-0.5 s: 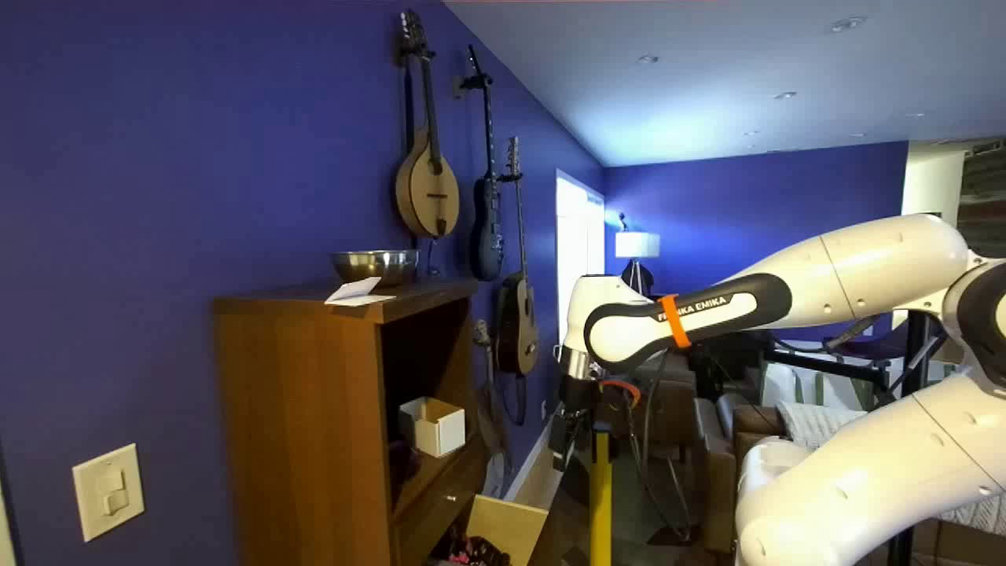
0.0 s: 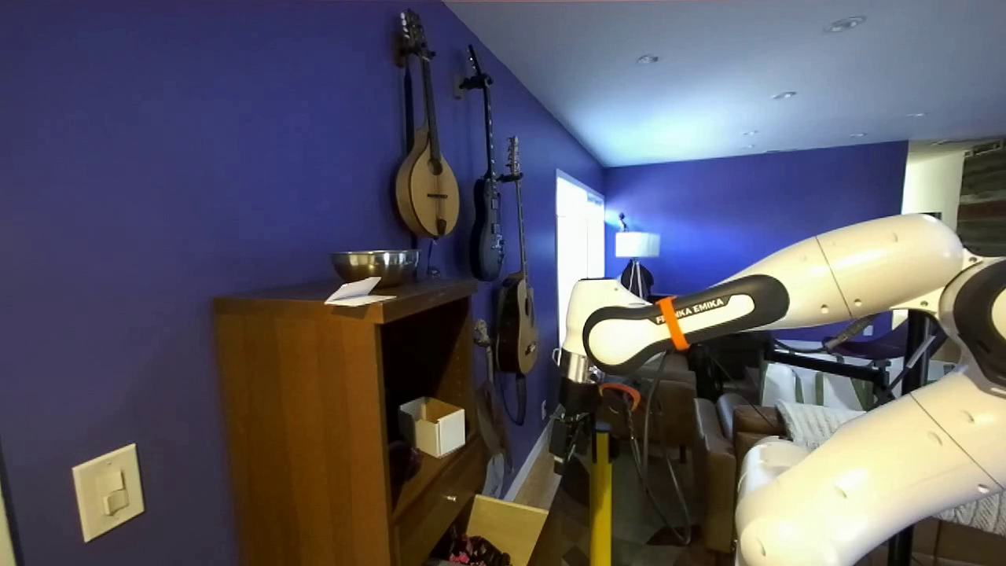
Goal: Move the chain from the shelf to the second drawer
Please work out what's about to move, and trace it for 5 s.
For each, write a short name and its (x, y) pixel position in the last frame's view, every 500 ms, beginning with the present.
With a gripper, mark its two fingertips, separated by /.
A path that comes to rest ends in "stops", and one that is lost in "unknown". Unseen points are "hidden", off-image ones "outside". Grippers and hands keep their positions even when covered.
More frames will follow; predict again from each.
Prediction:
chain collar with purple strap: (402, 462) (402, 462) (402, 462) (402, 462) (402, 462) (402, 462) (403, 462) (403, 462) (406, 463) (418, 467) (432, 453)
gripper: (580, 453)/(560, 471) (516, 460)/(483, 470) (473, 450)/(434, 451) (456, 448)/(415, 449) (441, 456)/(406, 456) (432, 464)/(399, 462) (416, 465)/(403, 464) (422, 461)/(417, 461) (437, 475)/(432, 476) (470, 477)/(465, 477) (495, 449)/(491, 449)

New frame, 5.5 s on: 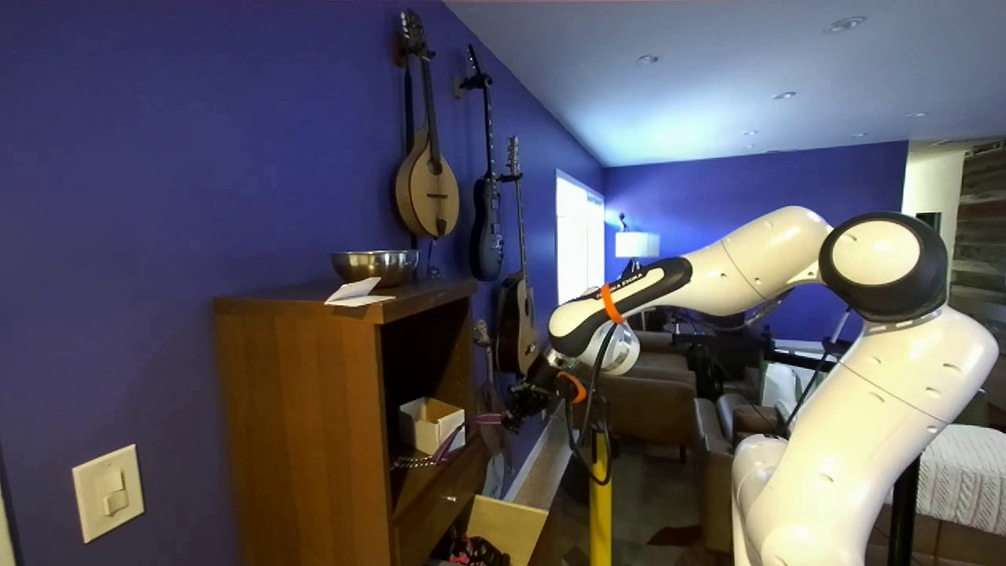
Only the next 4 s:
chain collar with purple strap: (443, 445) (447, 432) (454, 421) (473, 414) (484, 414) (474, 442) (470, 486) (470, 514) (470, 542)
gripper: (510, 425)/(506, 425) (501, 391)/(498, 389) (494, 358)/(492, 353) (489, 324)/(488, 319) (474, 316)/(472, 312) (463, 356)/(460, 354) (469, 410)/(465, 411) (488, 482)/(484, 485) (501, 511)/(493, 517)

